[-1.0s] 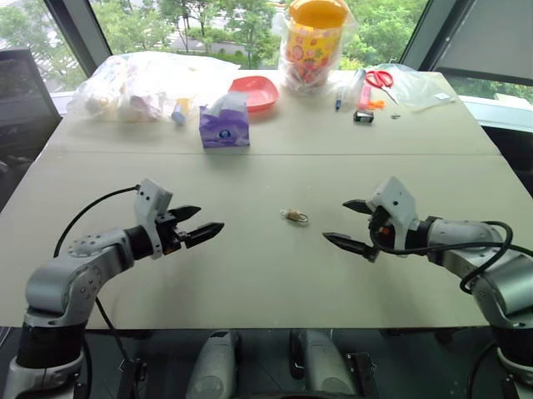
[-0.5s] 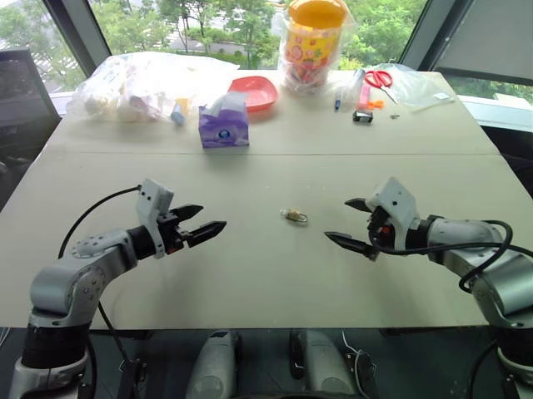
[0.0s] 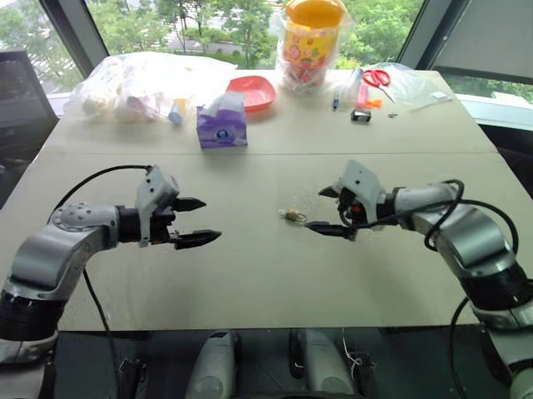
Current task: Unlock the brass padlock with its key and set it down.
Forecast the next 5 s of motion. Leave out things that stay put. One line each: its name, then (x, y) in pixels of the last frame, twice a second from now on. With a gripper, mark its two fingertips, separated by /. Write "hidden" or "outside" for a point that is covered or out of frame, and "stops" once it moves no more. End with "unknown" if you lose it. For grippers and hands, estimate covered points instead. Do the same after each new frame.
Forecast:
brass padlock: (297, 216) (297, 216) (289, 199) (278, 172) (273, 162) (272, 167) (272, 173) (273, 182) (271, 171) (269, 167) (268, 166)
small silver key: (284, 213) (284, 213) (275, 196) (264, 170) (258, 160) (257, 165) (257, 172) (258, 182) (256, 171) (254, 166) (253, 165)
left gripper: (207, 204)/(222, 234) (213, 218)/(228, 248) (222, 204)/(236, 228) (238, 177)/(246, 192) (250, 163)/(255, 171) (256, 161)/(261, 168) (256, 168)/(261, 173) (257, 179)/(261, 183) (259, 167)/(265, 179) (261, 164)/(266, 172) (262, 164)/(266, 170)
right gripper: (317, 194)/(304, 225) (301, 203)/(287, 227) (289, 190)/(278, 209) (276, 164)/(271, 180) (269, 154)/(267, 169) (267, 158)/(266, 173) (267, 164)/(266, 178) (269, 175)/(266, 188) (267, 163)/(266, 178) (265, 158)/(264, 173) (273, 151)/(268, 179)

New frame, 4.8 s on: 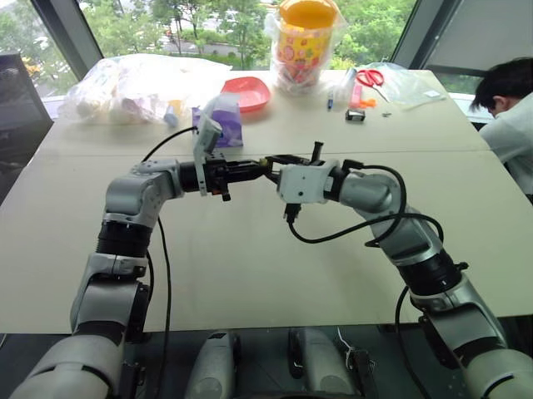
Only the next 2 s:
right gripper: (265, 157)/(264, 173) (286, 141)/(275, 187) (283, 159)/(280, 170) (280, 167)/(278, 171) (279, 173)/(277, 177)

